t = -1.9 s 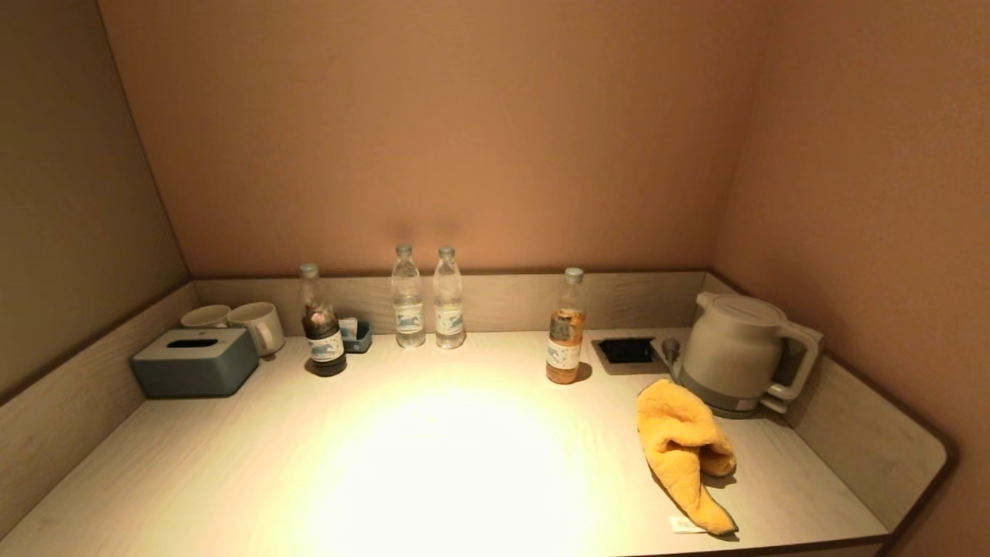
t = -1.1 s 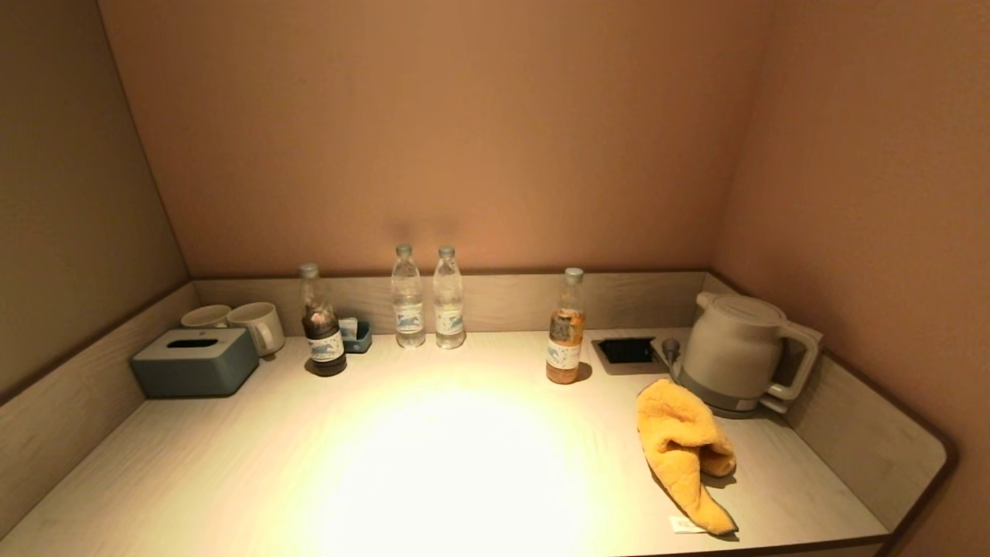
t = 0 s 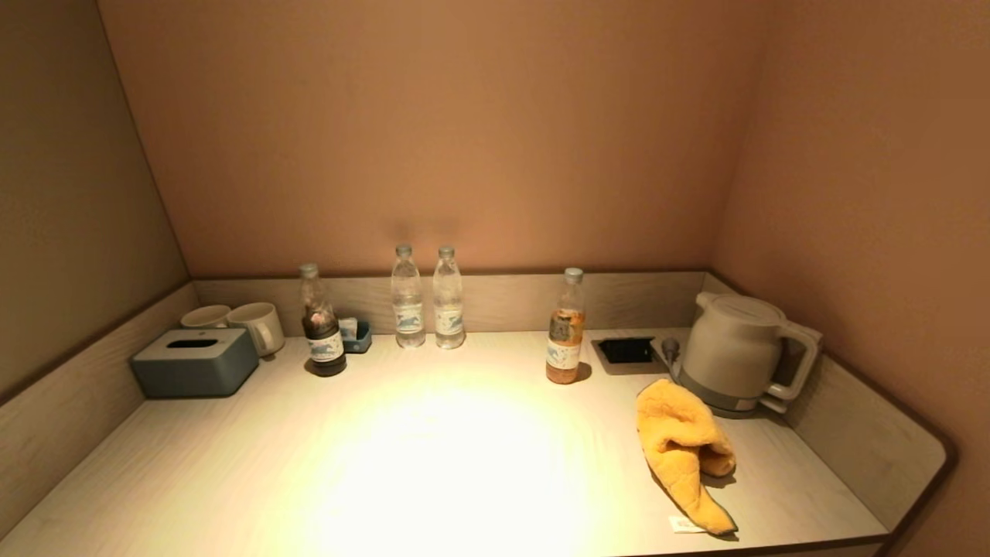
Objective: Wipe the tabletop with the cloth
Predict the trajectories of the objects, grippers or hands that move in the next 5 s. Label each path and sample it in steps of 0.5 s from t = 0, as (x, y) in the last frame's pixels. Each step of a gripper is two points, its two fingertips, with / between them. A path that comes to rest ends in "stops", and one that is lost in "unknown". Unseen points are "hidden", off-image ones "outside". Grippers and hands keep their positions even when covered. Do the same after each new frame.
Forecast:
yellow cloth: (682, 446) (682, 446) (682, 446) (682, 446) (682, 446) (682, 447) (680, 449) (677, 442) (661, 423) (605, 377) (536, 352)
robot's right gripper: outside (842, 457)/(843, 457) (722, 412)/(723, 412) (703, 404)/(714, 405) (686, 408)/(734, 415) (659, 421)/(716, 429) (657, 428)/(707, 435) (679, 429)/(680, 430) (671, 395)/(672, 396) (612, 338)/(613, 338) (540, 316)/(540, 316)

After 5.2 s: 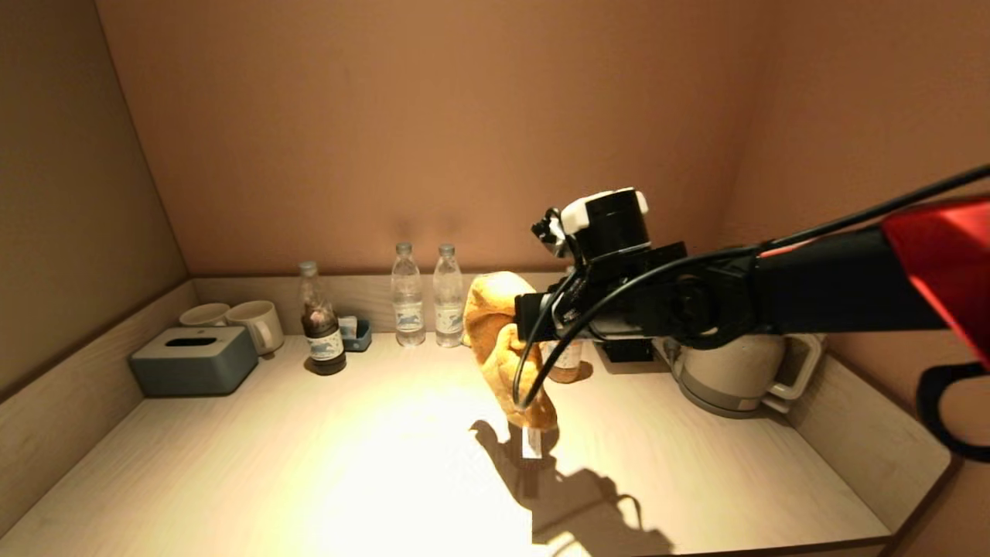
yellow cloth: (509, 342) (464, 381) (437, 403) (414, 402) (403, 424) (396, 436) (400, 445) (424, 437) (465, 422) (490, 432) (466, 456)
robot's right gripper: (512, 318)/(512, 318) (466, 356)/(467, 356) (439, 373)/(440, 372) (417, 373)/(417, 372) (413, 395)/(413, 395) (403, 421)/(404, 421) (403, 436)/(404, 436) (450, 422)/(450, 422) (484, 411)/(485, 410) (503, 427)/(504, 427) (468, 445)/(469, 444)

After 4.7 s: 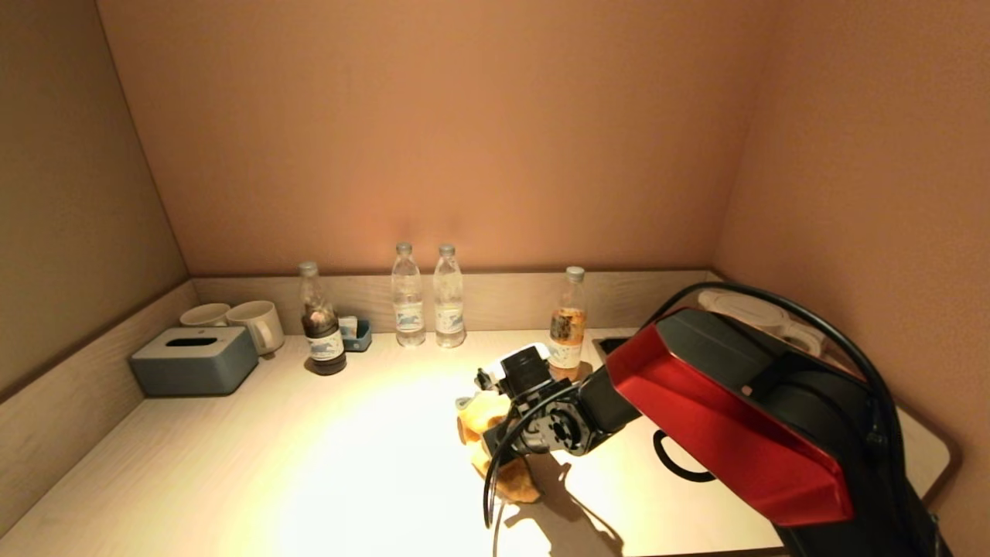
yellow cloth: (497, 446) (439, 464) (411, 456) (410, 439) (457, 416) (499, 414) (494, 442) (446, 475) (466, 463) (517, 440) (561, 432)
robot's right gripper: (497, 436)/(497, 436) (443, 450)/(444, 449) (409, 442)/(409, 441) (416, 429)/(417, 428) (479, 399)/(479, 398) (513, 398)/(513, 398) (501, 426)/(501, 426) (449, 454)/(449, 454) (469, 448)/(469, 448) (516, 429)/(517, 428) (559, 421)/(559, 421)

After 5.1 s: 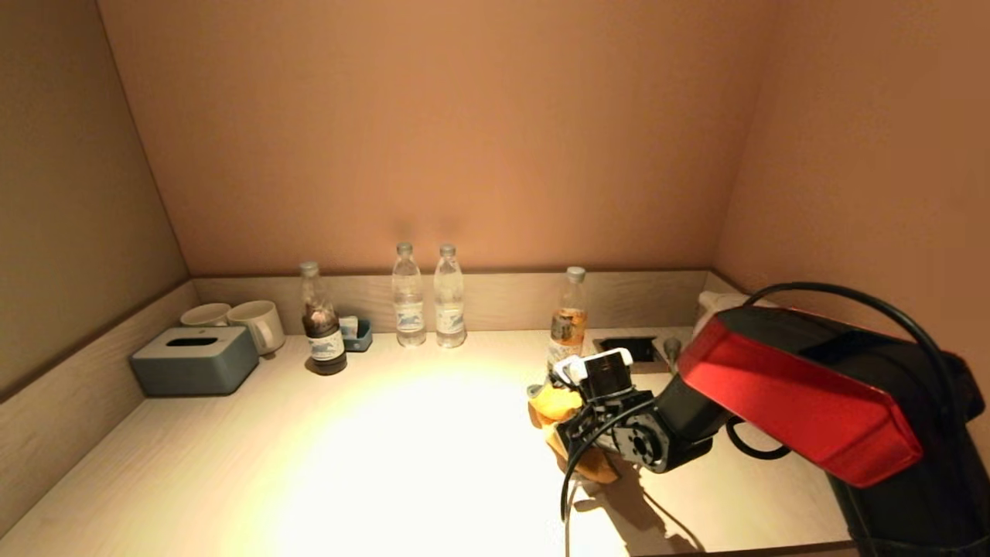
yellow cloth: (572, 430) (622, 416) (656, 385) (690, 354) (717, 355) (738, 387) (759, 418) (761, 429) (762, 427) (770, 425) (754, 441)
robot's right gripper: (571, 415)/(572, 415) (624, 397)/(625, 397) (638, 363)/(638, 362) (671, 324)/(672, 324) (769, 326)/(770, 326) (792, 375)/(793, 375) (788, 404)/(789, 404) (778, 402)/(778, 402) (780, 396)/(781, 396) (792, 401)/(793, 401) (770, 409)/(771, 409)

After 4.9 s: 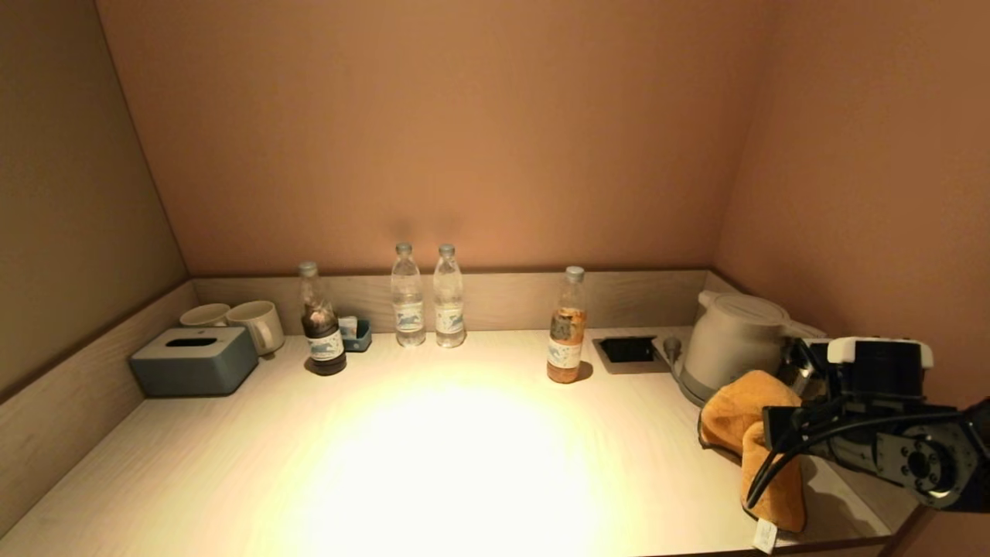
robot's right gripper: (773, 411)/(774, 411) (752, 408)/(778, 408) (738, 407)/(796, 407) (749, 343)/(829, 339) (754, 297)/(852, 284) (776, 291)/(887, 274) (853, 285)/(925, 272) (977, 281)/(978, 281) outside outside outside

